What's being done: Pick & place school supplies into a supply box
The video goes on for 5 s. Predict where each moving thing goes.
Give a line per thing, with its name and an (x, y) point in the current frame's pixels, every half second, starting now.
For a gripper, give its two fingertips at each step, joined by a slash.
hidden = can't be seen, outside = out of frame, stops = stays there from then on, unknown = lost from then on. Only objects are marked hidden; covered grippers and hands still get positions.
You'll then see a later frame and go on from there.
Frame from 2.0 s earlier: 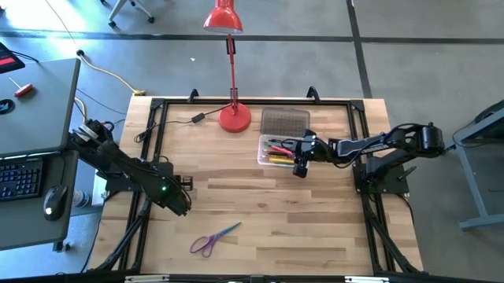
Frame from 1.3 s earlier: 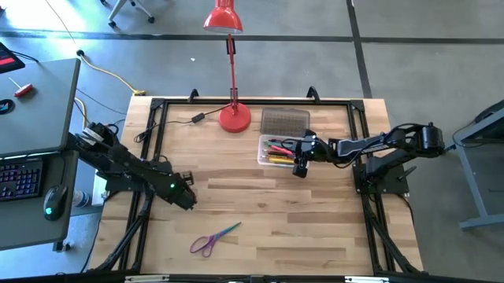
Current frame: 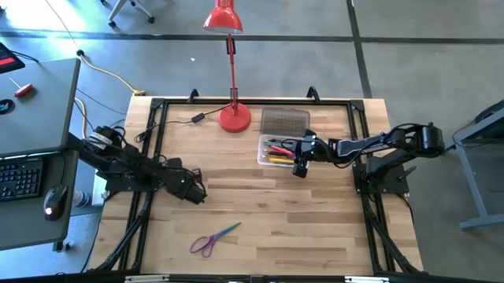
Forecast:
thin dark pencil: hidden hidden (228, 169) (245, 162) hidden hidden hidden (273, 153) stops
robot's left gripper: (181, 174)/(183, 174) (209, 175)/(211, 175) (225, 172)/(227, 173) (252, 153)/(253, 154) (267, 153)/(268, 154) (269, 153)/(270, 155) (266, 151)/(269, 155) (256, 150)/(260, 156) (213, 196)/(216, 201) (195, 235)/(198, 239) (199, 238)/(201, 242)
robot's right gripper: (288, 155)/(289, 150) (288, 155)/(289, 150) (288, 155)/(289, 150) (288, 155)/(289, 150) (287, 155)/(289, 149) (287, 155)/(288, 150) (287, 155)/(288, 150) (287, 149)/(289, 143) (289, 144)/(292, 138) (287, 148)/(289, 143) (287, 149)/(289, 143)

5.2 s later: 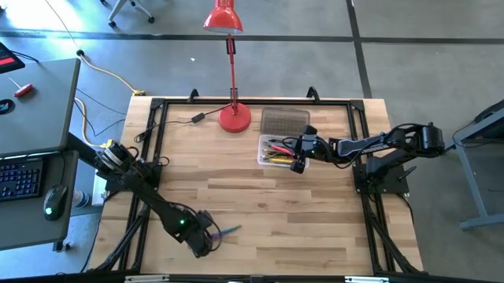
purple and teal scissors: (213, 238) (213, 236) (234, 207) (256, 178) (278, 149) stops
robot's left gripper: (196, 234)/(198, 238) (199, 231)/(200, 233) (221, 206)/(221, 206) (249, 153)/(249, 153) (266, 142)/(266, 142) (268, 142)/(269, 144) (263, 145)/(264, 148) (272, 145)/(274, 149) (287, 147)/(288, 151) (279, 134)/(279, 135) (256, 127)/(256, 127)
robot's right gripper: (287, 149)/(289, 143) (287, 149)/(289, 143) (281, 157)/(283, 152) (288, 158)/(287, 151) (290, 150)/(290, 144) (290, 147)/(291, 141) (290, 147)/(290, 141) (290, 147)/(290, 141) (298, 127)/(301, 122) (306, 139)/(307, 136) (296, 157)/(296, 157)

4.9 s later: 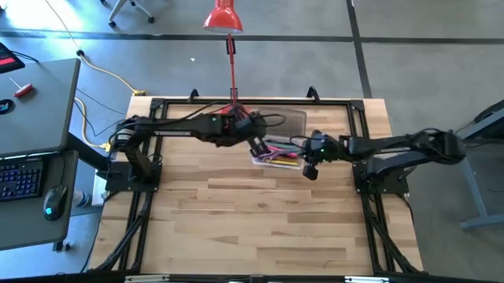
robot's left gripper: (260, 125)/(260, 125) (256, 135)/(256, 135) (257, 134)/(257, 134) (257, 132)/(257, 133) (256, 132)/(257, 133) (256, 130)/(257, 132) (256, 130)/(257, 132) (237, 132)/(237, 132) (207, 148)/(207, 148) (243, 173)/(244, 173) (256, 170)/(256, 170)
robot's right gripper: (298, 156)/(298, 156) (298, 151)/(298, 151) (296, 154)/(296, 154) (297, 153)/(297, 153) (298, 149)/(298, 149) (299, 152)/(299, 152) (298, 146)/(298, 146) (304, 139)/(304, 139) (314, 137)/(314, 137) (315, 124)/(315, 124) (309, 109)/(309, 109)

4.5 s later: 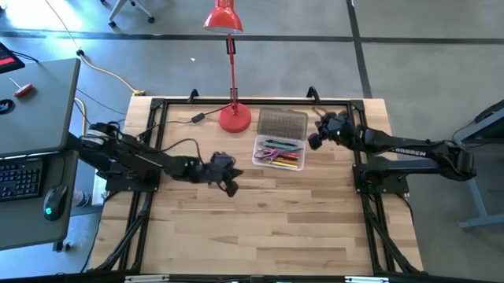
clear plastic supply box with gray lid: (280, 139) (280, 139) (280, 139) (280, 138) (277, 137) (271, 139) (268, 140) stops
robot's left gripper: (243, 173)/(244, 173) (256, 170)/(256, 170) (260, 171)/(261, 171) (258, 162)/(258, 162) (258, 163)/(258, 163) (258, 162)/(258, 162) (256, 162)/(256, 162) (259, 161)/(259, 162) (250, 143)/(250, 143) (248, 143)/(248, 143) (203, 132)/(203, 133)
robot's right gripper: (315, 124)/(315, 124) (309, 109)/(309, 109) (298, 104)/(298, 104) (292, 109)/(292, 109) (286, 108)/(286, 108) (278, 118)/(278, 118) (275, 142)/(275, 142) (279, 143)/(279, 143) (281, 143)/(281, 143) (281, 148)/(281, 148) (307, 146)/(307, 146)

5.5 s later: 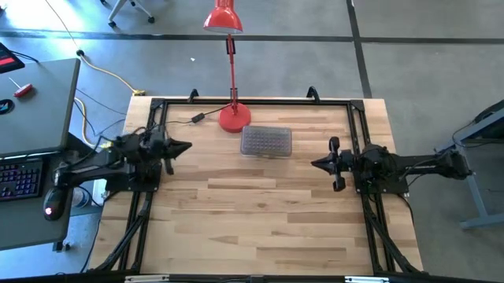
robot's left gripper: (191, 143)/(191, 145) (201, 149)/(201, 151) (202, 155)/(202, 156) stops
robot's right gripper: (311, 164)/(311, 164) (312, 152)/(312, 152) stops

